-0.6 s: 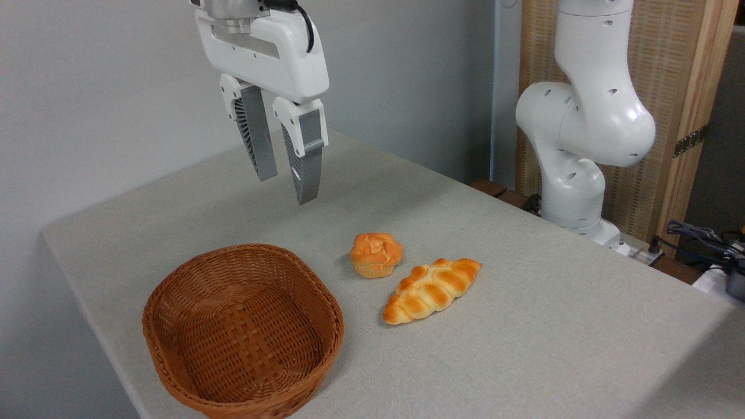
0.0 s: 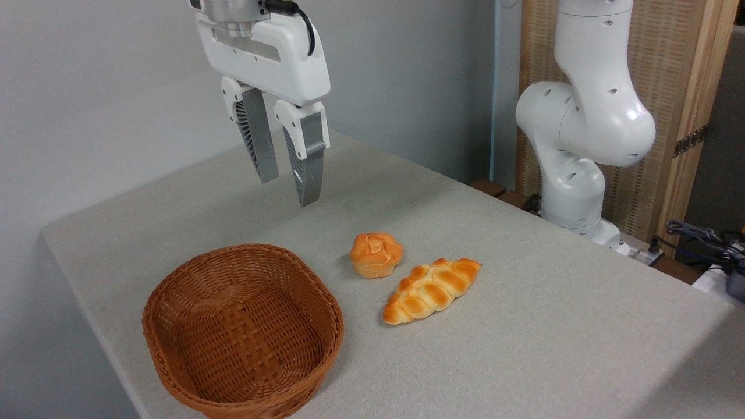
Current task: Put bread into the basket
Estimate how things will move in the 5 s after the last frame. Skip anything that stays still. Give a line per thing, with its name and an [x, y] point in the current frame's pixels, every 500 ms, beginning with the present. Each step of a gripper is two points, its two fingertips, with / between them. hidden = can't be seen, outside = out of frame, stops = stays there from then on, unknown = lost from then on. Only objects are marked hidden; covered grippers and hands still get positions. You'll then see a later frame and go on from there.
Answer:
round orange bread roll: [376, 255] [376, 255] [376, 255] [376, 255] [376, 255] [377, 255] [378, 256] [382, 259] [359, 244] [301, 235] [242, 256]
white gripper with gray fingers: [269, 179]/[310, 204] [301, 189]/[338, 214] [333, 199]/[366, 224] [351, 218]/[378, 242] [364, 235]/[386, 258] [370, 242]/[390, 262] [372, 247]/[391, 267] [374, 247]/[392, 266] [351, 231]/[368, 248] [294, 221]/[310, 237] [235, 240]/[251, 258]

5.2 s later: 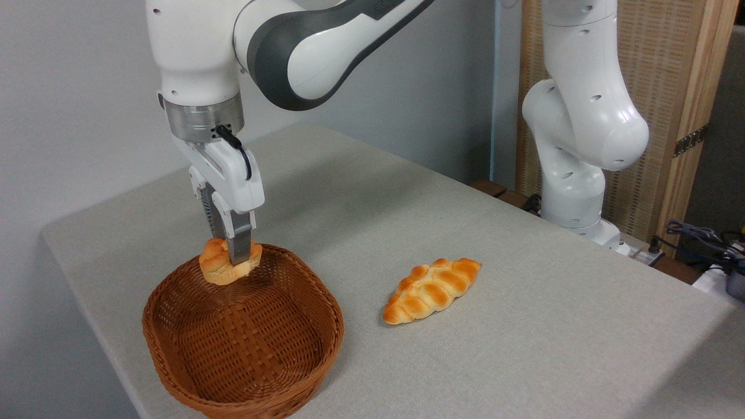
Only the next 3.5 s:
round orange bread roll: [229, 261] [240, 294] [250, 325] stops
white gripper with gray fingers: [223, 244]/[240, 262] [218, 247]/[240, 276] [215, 242]/[242, 275] [237, 198]/[270, 227] [255, 164]/[293, 190] [262, 171]/[298, 196] stops

